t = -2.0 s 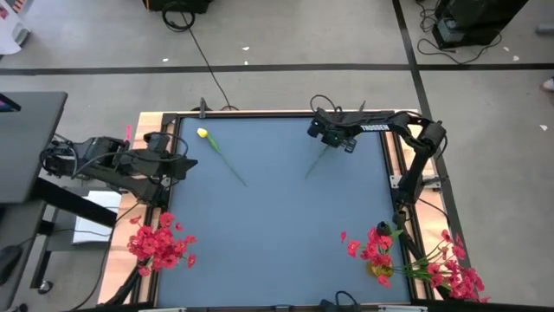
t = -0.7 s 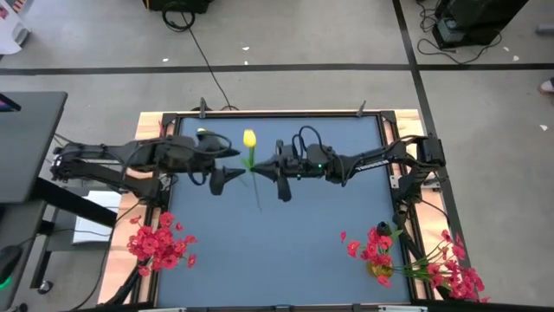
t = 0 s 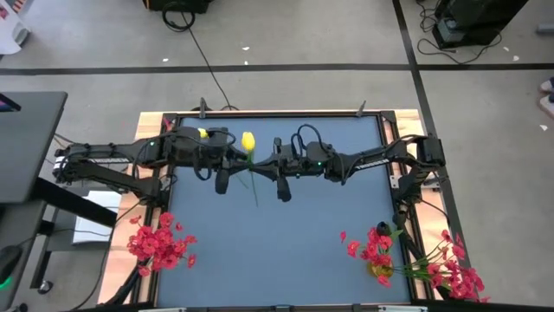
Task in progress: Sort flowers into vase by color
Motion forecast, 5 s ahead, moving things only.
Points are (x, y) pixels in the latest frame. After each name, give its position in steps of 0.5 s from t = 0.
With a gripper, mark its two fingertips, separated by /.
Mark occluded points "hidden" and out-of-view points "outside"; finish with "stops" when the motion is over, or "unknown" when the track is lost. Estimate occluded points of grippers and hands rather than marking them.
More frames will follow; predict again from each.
yellow tulip: (250, 161) (201, 170) (157, 184) (140, 213) (138, 219) (146, 224) (150, 223) (155, 222) (158, 225) (158, 234) (158, 234)
robot's left gripper: (253, 158)/(253, 165) (221, 172)/(221, 173) (155, 186)/(155, 187) (137, 217)/(136, 217) (131, 219)/(130, 219) (140, 226)/(139, 226) (156, 222)/(146, 227) (160, 210)/(139, 223) (154, 213)/(136, 225) (158, 178)/(147, 195) (157, 146)/(159, 162)
robot's right gripper: (250, 169)/(250, 168) (255, 154)/(258, 151) (262, 157)/(266, 156) (263, 159)/(267, 160) (264, 165)/(268, 166) (264, 165)/(268, 167) (260, 171)/(264, 171) (244, 174)/(249, 170) (228, 174)/(233, 169) (229, 173)/(234, 169) (232, 167)/(237, 164)

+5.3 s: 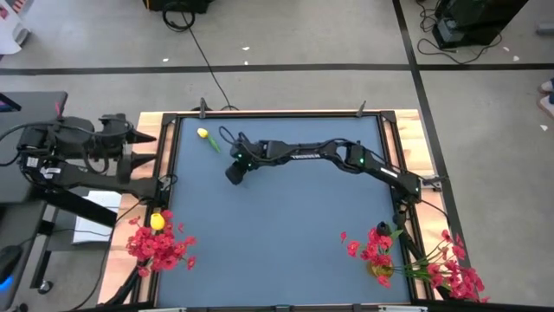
yellow tulip: (219, 153) (219, 153) (213, 144) (193, 99) (169, 75) (157, 84) (156, 107) (142, 147) (110, 182) (105, 201) (124, 214)
robot's left gripper: (157, 140)/(160, 156) (157, 136)/(161, 151) (152, 127)/(159, 138) (147, 120)/(156, 127) (153, 97)/(161, 106) (163, 88)/(172, 102) (166, 90)/(171, 97) (163, 145)/(163, 145) (111, 206)/(111, 207) (109, 216)/(108, 216) (126, 227)/(125, 227)
robot's right gripper: (233, 169)/(238, 164) (233, 174)/(237, 168) (236, 172)/(236, 172) (222, 131)/(222, 131) (208, 113)/(208, 113) (202, 122)/(202, 122) (202, 132)/(202, 132) (217, 135)/(222, 129) (221, 139)/(228, 133) (228, 140)/(236, 135) (238, 145)/(246, 140)

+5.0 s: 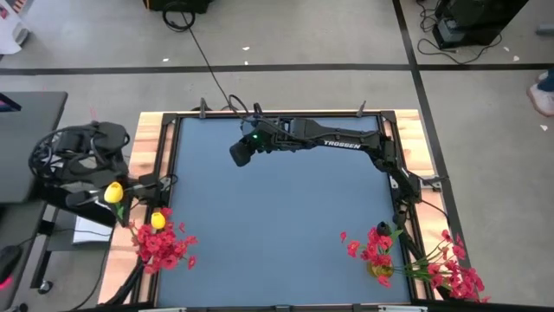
yellow tulip: (124, 214) (128, 226) (131, 237) (128, 241) (125, 245) (134, 251) (141, 258) (140, 263) stops
robot's left gripper: (126, 227)/(125, 227) (129, 235)/(128, 235) (131, 248)/(130, 249) (133, 251)/(132, 251) (124, 255)/(124, 255) (135, 261)/(134, 261) (140, 265)/(130, 268) (147, 259)/(122, 270) (159, 175)/(150, 188) (160, 140)/(158, 145) (173, 150)/(173, 150)
robot's right gripper: (238, 145)/(246, 140) (239, 145)/(246, 139) (238, 148)/(245, 142) (238, 151)/(244, 145) (237, 155)/(243, 149) (235, 163)/(242, 156) (235, 164)/(241, 157) (237, 166)/(243, 159) (243, 145)/(248, 137) (262, 151)/(263, 150) (306, 139)/(306, 138)

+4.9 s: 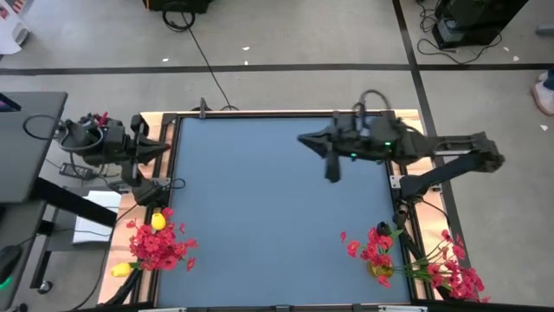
robot's left gripper: (171, 147)/(171, 147) (187, 165)/(187, 165) (207, 170)/(207, 170) (207, 172)/(207, 172) (217, 180)/(217, 181) (210, 174)/(211, 174) (215, 182)/(215, 182) stops
robot's right gripper: (295, 142)/(295, 141) (323, 141)/(323, 141) (324, 143)/(324, 143) (335, 153)/(335, 153) (342, 162)/(342, 162) (346, 168)/(346, 168) (344, 171)/(344, 171) (348, 173)/(348, 172) stops

